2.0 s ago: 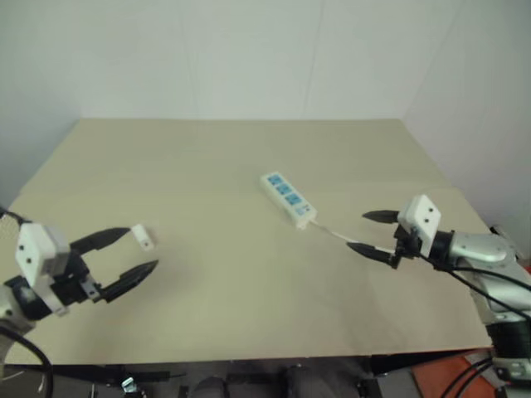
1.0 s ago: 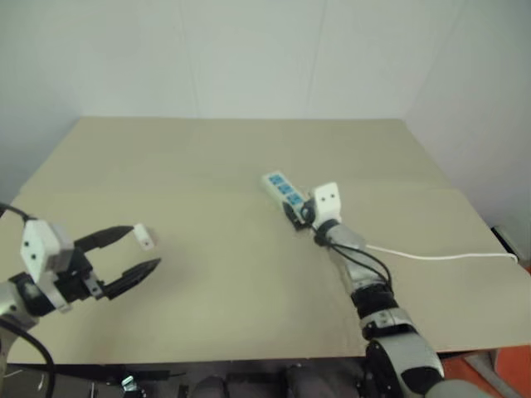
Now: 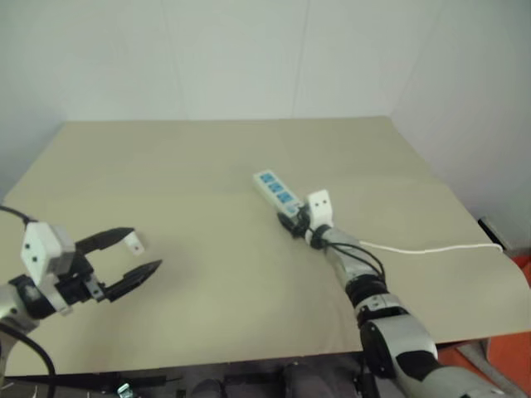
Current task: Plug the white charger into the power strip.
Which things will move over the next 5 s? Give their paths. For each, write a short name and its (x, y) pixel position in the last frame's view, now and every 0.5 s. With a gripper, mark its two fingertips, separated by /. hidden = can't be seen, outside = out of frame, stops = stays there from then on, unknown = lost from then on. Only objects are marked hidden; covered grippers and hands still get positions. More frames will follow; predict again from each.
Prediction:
white power strip with blue sockets: (279, 197) (265, 207) (247, 270) (238, 276) (232, 274) (232, 271) (234, 268) (234, 267) (236, 265) stops
left gripper: (135, 229)/(163, 260) (135, 231)/(163, 262) (137, 226)/(163, 260) (121, 210)/(128, 251) (132, 192)/(113, 230) (141, 216)/(109, 247) (148, 220)/(112, 247) (158, 224)/(121, 248) (164, 229)/(127, 251) (165, 234)/(134, 252) (159, 237)/(144, 247)
right gripper: (300, 204)/(277, 213) (297, 214)/(273, 231) (281, 253)/(275, 288) (269, 258)/(264, 291) (264, 256)/(259, 289) (263, 252)/(258, 285) (265, 251)/(259, 284) stops

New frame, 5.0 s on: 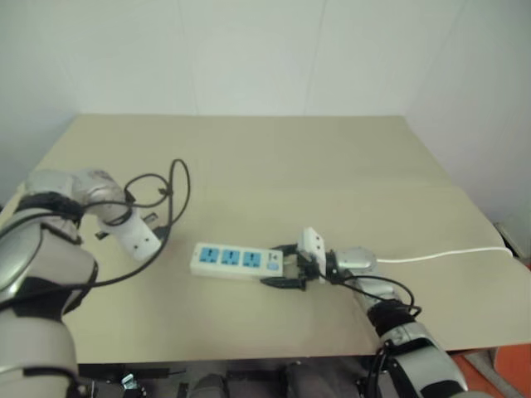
white power strip with blue sockets: (236, 262) (236, 263) (235, 264) (233, 268) (231, 272) stops
white charger: hidden (177, 211) (199, 194) (214, 213) (222, 223) (231, 237) (240, 253) (245, 263) stops
left gripper: (159, 237)/(144, 247) (182, 201)/(177, 213) (202, 178)/(208, 192) (218, 195)/(226, 210) (229, 206)/(234, 222) (239, 222)/(242, 238) (248, 240)/(251, 255) (253, 251)/(256, 266) (253, 251)/(256, 266) stops

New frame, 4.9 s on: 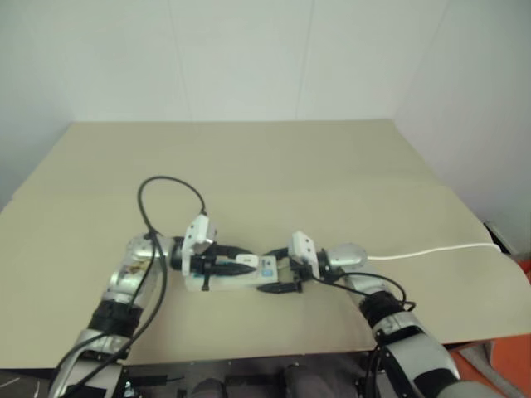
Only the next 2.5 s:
left gripper: (255, 255)/(257, 269) (255, 255)/(257, 270) (255, 256)/(257, 271) (252, 253)/(255, 274) (244, 237)/(246, 270) (220, 217)/(222, 254)
right gripper: (262, 255)/(256, 288) (263, 256)/(257, 288) (263, 256)/(257, 288) (264, 256)/(257, 289) (264, 256)/(258, 290) (273, 255)/(270, 289)

